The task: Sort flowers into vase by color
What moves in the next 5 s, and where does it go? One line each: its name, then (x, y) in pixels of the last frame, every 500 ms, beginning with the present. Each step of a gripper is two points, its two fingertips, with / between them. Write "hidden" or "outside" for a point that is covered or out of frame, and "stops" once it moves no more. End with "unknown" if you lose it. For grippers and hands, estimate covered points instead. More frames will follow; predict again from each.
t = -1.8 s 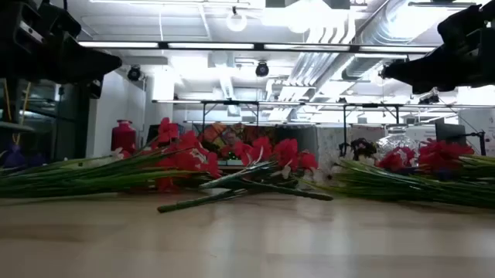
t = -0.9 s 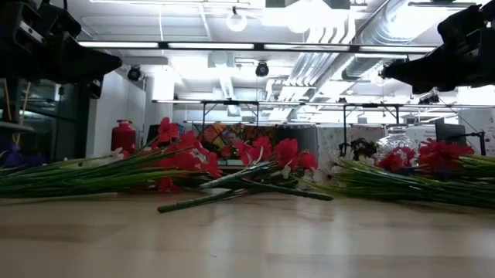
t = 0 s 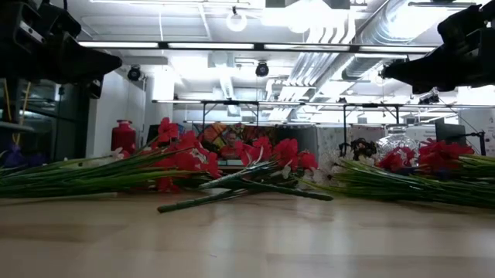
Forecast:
red flower bunch: (128, 165) (128, 165) (128, 165) (128, 165) (128, 165) (128, 165) (128, 165) (128, 165) (128, 165) (126, 166) (149, 102)
robot's left gripper: (120, 63)/(120, 63) (120, 63)/(120, 63) (120, 63)/(120, 63) (121, 62)/(121, 62) outside outside (89, 30)/(89, 30) outside (49, 175)/(50, 169) (48, 202)/(50, 206) (56, 121)/(56, 120)

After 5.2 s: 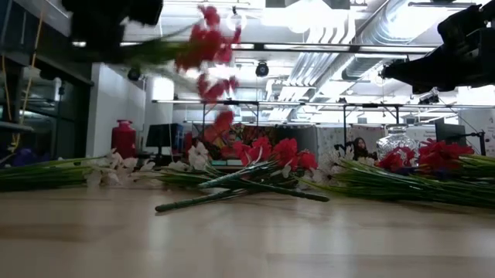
red flower bunch: (166, 59) (178, 8) (147, 41) (140, 48) (135, 58) (133, 71) (132, 84) stops
robot's left gripper: (125, 56)/(125, 55) (174, 26)/(174, 26) (149, 57)/(149, 57) (139, 66)/(139, 66) (133, 82)/(133, 82) (130, 93)/(134, 93) (128, 93)/(142, 92) (110, 99)/(124, 95) (115, 94)/(127, 77) (168, 69)/(173, 39) (243, 113)/(262, 97)

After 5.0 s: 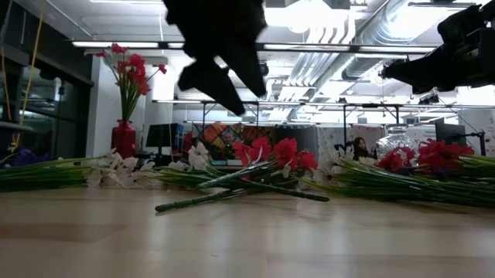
red flower bunch: (266, 162) (266, 162) (266, 162) (267, 150) (269, 92) (236, 40) (159, 5) (125, 8) (127, 3) (142, 7) (152, 18)
white flower bunch: (229, 176) (229, 176) (229, 176) (227, 176) (219, 175) (214, 175) stops
purple flower bunch: (252, 185) (252, 185) (252, 185) (251, 185) (245, 183) stops
robot's left gripper: (243, 113)/(262, 97) (246, 149)/(270, 140) (237, 177)/(262, 171) (245, 173)/(259, 170) (256, 142)/(257, 142) (225, 16)/(225, 16) (142, 29)/(142, 29) (127, 25)/(127, 25) outside (142, 10)/(142, 10) (151, 38)/(151, 38)

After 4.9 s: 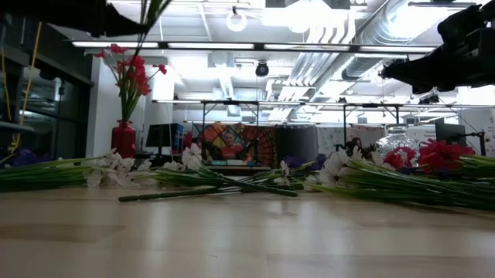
red flower bunch: (131, 86) (132, 87) (132, 87) (133, 88) (133, 88) (127, 88) (121, 87) (116, 86) stops
red flower bunch: (151, 15) (156, 26) (161, 38) (166, 47) (166, 48) (151, 52) (142, 56) (137, 60) (139, 65) (141, 70) (142, 72)
red vase: (124, 143) (124, 143) (124, 143) (124, 143) (125, 143) (121, 143) (116, 143) (111, 143) stops
robot's left gripper: (148, 34)/(148, 34) (153, 59)/(153, 59) (152, 62)/(152, 62) (158, 66)/(158, 66) (160, 66)/(160, 66) (148, 71)/(148, 71) (132, 78)/(132, 78) (131, 79)/(134, 79) (128, 77)/(138, 78) (124, 64)/(137, 62) (137, 47)/(147, 44)

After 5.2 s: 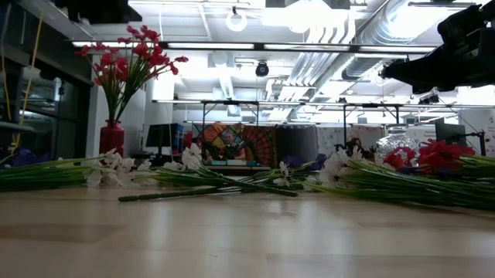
red flower bunch: (142, 72) (142, 72) (142, 72) (142, 72) (141, 72) (141, 72) (140, 73) (137, 76) (134, 80) stops
robot's left gripper: (131, 22)/(142, 21) (133, 70)/(145, 62) (128, 108)/(140, 107) (156, 66)/(167, 63) (131, 60)/(142, 58) (121, 100)/(133, 104) (125, 90)/(136, 96) (119, 90)/(130, 96) (124, 93)/(125, 93) (120, 100)/(120, 100) (119, 99)/(120, 100)

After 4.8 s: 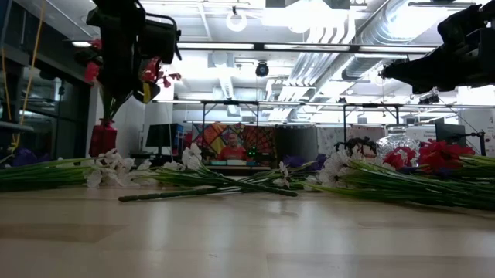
red flower bunch: (132, 83) (128, 80) (124, 79) stops
robot's left gripper: (120, 100)/(120, 100) (114, 90)/(121, 93) (107, 80)/(122, 87) (122, 65)/(137, 71) (132, 38)/(146, 42) (199, 12)/outside (265, 62)/(274, 44) outside outside outside outside
robot's right gripper: (385, 73)/(385, 73) (385, 73)/(385, 73) (385, 72)/(385, 72) (385, 73)/(385, 73) (385, 73)/(385, 73) (385, 73)/(385, 73) (385, 73)/(385, 73) (387, 49)/(387, 49) outside outside outside

